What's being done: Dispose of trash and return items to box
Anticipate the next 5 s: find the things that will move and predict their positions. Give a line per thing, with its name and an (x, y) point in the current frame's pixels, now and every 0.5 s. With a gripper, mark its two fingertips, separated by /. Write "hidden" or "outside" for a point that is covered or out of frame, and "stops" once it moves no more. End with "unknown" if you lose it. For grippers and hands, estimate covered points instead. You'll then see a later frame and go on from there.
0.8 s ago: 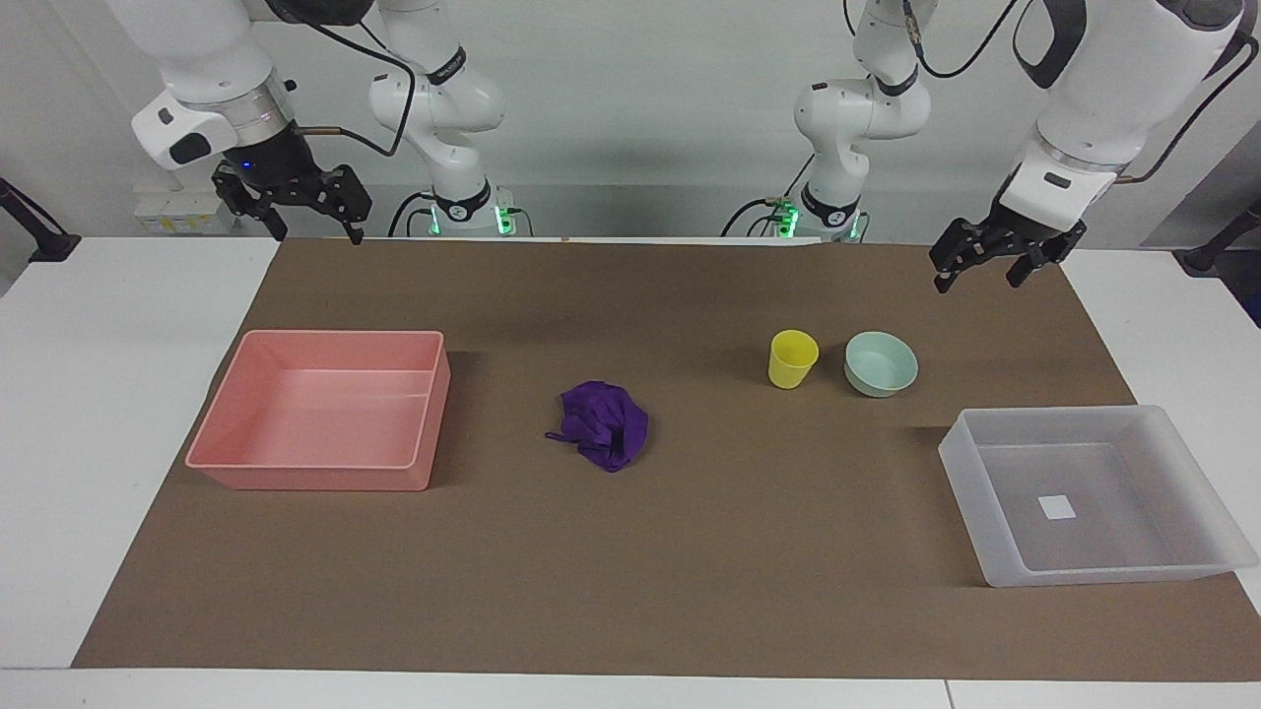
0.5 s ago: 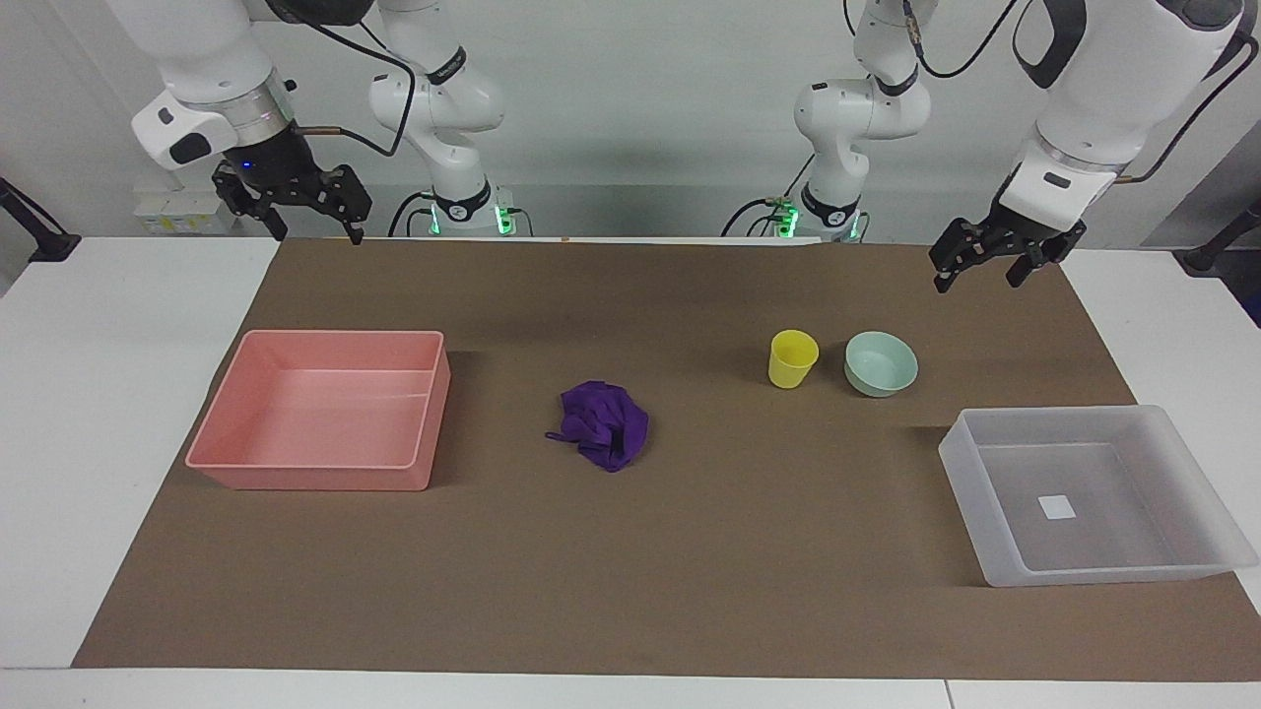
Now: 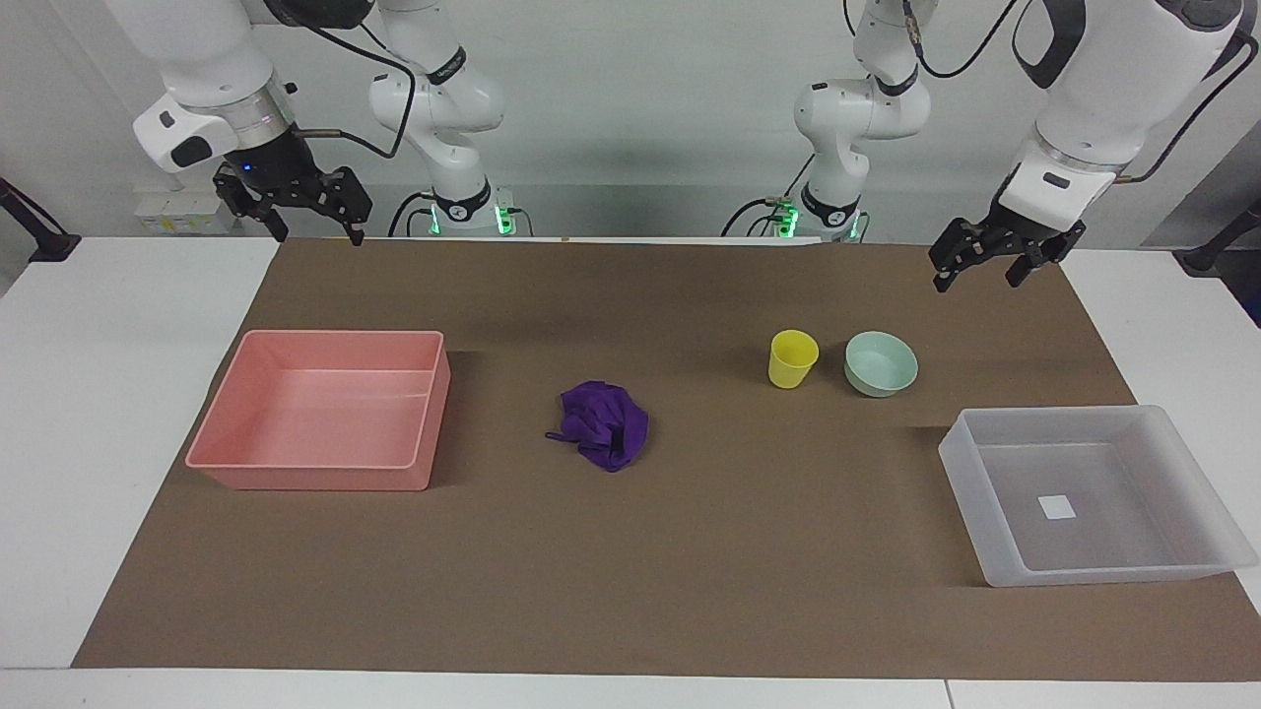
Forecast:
crumpled purple cloth: (601, 423) (601, 423) (601, 423) (602, 425) (600, 429) (581, 428) (501, 421) (390, 408) (312, 392) (344, 406) (353, 408)
pale green bowl: (881, 364) (881, 364) (881, 364) (881, 364) (897, 356) (960, 336) (1070, 397) (1096, 472) (1071, 500) stops
robot's left gripper: (944, 287)/(1010, 281) (959, 305)/(1018, 295) (916, 352)/(965, 345) (877, 357)/(918, 355) (894, 359)/(901, 358) (981, 331)/(982, 331) (1120, 387)/(1122, 386) (1121, 471)/(1122, 471) (1087, 474)/(1100, 470) (1076, 443)/(1122, 435) (934, 355)/(989, 359)
robot's right gripper: (288, 240)/(359, 244) (355, 296)/(423, 296) (498, 373)/(560, 371) (561, 413)/(618, 409) (591, 426)/(618, 423) (578, 413)/(586, 413) (511, 401)/(519, 402) (387, 393)/(396, 394) (305, 379)/(313, 379) (342, 398)/(352, 399) (314, 398)/(367, 400)

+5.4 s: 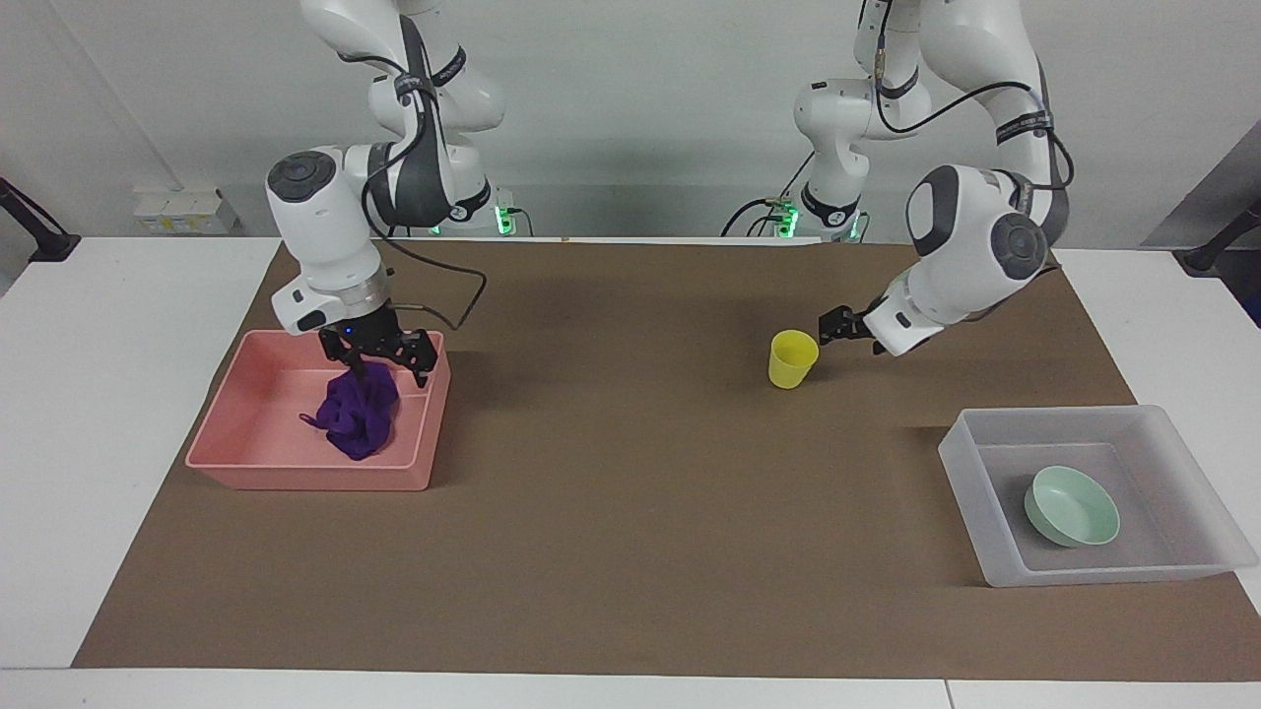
yellow cup: (792, 358) (792, 358) (809, 353) (910, 349) (1085, 391) (1086, 476) (1080, 492) stops
robot's left gripper: (826, 343)/(876, 352) (797, 355)/(840, 362) (813, 360)/(817, 361) (914, 341)/(915, 341) (1122, 381)/(1123, 381) (1092, 467)/(1093, 466) (1083, 474)/(1100, 462) (1082, 431)/(1122, 410) (978, 351)/(1039, 341) (940, 282)/(1005, 276) (949, 259)/(1016, 257)
robot's right gripper: (363, 378)/(420, 385) (353, 307)/(416, 314) (298, 229)/(369, 235) stops

